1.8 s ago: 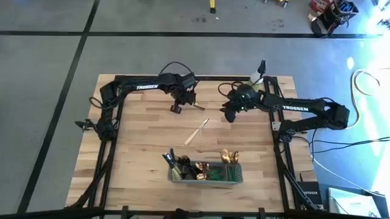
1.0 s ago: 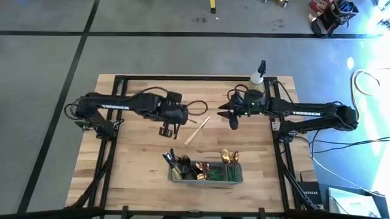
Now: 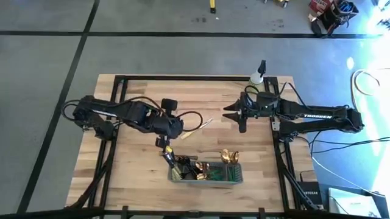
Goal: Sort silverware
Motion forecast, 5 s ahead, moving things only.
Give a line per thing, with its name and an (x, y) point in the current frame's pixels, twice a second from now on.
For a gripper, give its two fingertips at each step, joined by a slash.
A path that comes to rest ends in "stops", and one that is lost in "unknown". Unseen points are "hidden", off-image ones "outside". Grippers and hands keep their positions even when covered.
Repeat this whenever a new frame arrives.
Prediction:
dark metal fork: (181, 156) (181, 156) (181, 156) (180, 156) (180, 156) (181, 157) (183, 155) (183, 137) (188, 109) (197, 117) (188, 147)
left gripper: (171, 153)/(169, 156) (168, 152)/(167, 155) (165, 152)/(164, 155) (163, 152)/(162, 155) (166, 153)/(165, 156) (169, 153)/(167, 155) (170, 152)/(169, 154) (170, 134)/(169, 136) (173, 105)/(172, 107) (184, 105)/(182, 107) (181, 130)/(178, 132)

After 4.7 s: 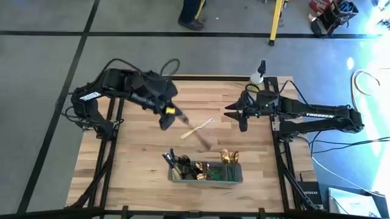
dark metal fork: (195, 132) (184, 156) (187, 162) (190, 166) stops
cream-handled knife: (197, 129) (197, 129) (197, 129) (197, 129) (197, 129) (197, 129) (197, 129) (201, 130) (197, 120) (194, 119) (193, 119)
left gripper: (184, 116)/(182, 118) (179, 139)/(176, 141) (185, 150)/(181, 152) (190, 152)/(184, 154) (192, 140)/(185, 143) (195, 128)/(187, 132) (191, 128)/(186, 133) (194, 134)/(192, 137) (191, 127)/(190, 129) (185, 123)/(187, 127) (182, 124)/(184, 127)

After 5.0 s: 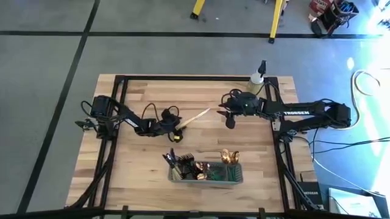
cream-handled knife: (193, 119) (194, 119) (194, 115) (192, 108) (187, 97) (184, 92) (186, 94) (187, 95) (186, 98) (183, 106) (180, 119)
left gripper: (182, 124)/(184, 127) (183, 123)/(185, 127) (185, 119)/(187, 122) (183, 112)/(186, 116) (177, 103)/(180, 107) (174, 99)/(177, 103) (175, 101)/(178, 105) (175, 101)/(178, 105) (171, 103)/(176, 108) (161, 107)/(168, 115) (153, 111)/(162, 120)
right gripper: (218, 105)/(216, 111) (217, 105)/(215, 110) (215, 103)/(213, 109) (210, 101)/(209, 107) (201, 96)/(200, 102) (189, 94)/(188, 101) (180, 95)/(178, 102) (179, 95)/(178, 100) (179, 100)/(178, 103) (178, 108)/(177, 111) (176, 121)/(176, 125)

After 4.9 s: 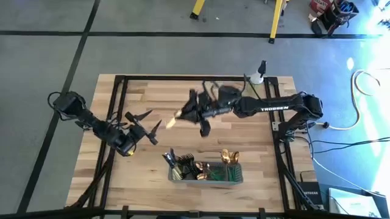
cream-handled knife: (180, 113) (176, 145) (174, 157) (173, 160) (173, 163) stops
left gripper: (153, 110)/(162, 120) (153, 113)/(160, 123) (153, 117)/(159, 126) (153, 118)/(159, 128) (154, 118)/(160, 128) (156, 122)/(161, 133) (162, 129)/(162, 142) (166, 120)/(166, 129) (168, 113)/(168, 116) (165, 110)/(165, 112) (164, 115)/(164, 116)
right gripper: (177, 114)/(176, 117) (174, 149)/(174, 153) (173, 159)/(173, 162) (173, 159)/(173, 163) (172, 158)/(173, 163) (168, 155)/(169, 160) (170, 155)/(172, 162) (196, 146)/(197, 152) (226, 132)/(227, 137) (238, 128)/(239, 132) (239, 130)/(239, 133)

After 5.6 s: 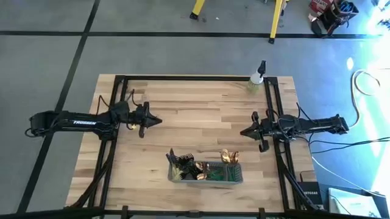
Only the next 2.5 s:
left gripper: (162, 120)/(162, 122) (158, 127)/(158, 128) (156, 131)/(155, 132) stops

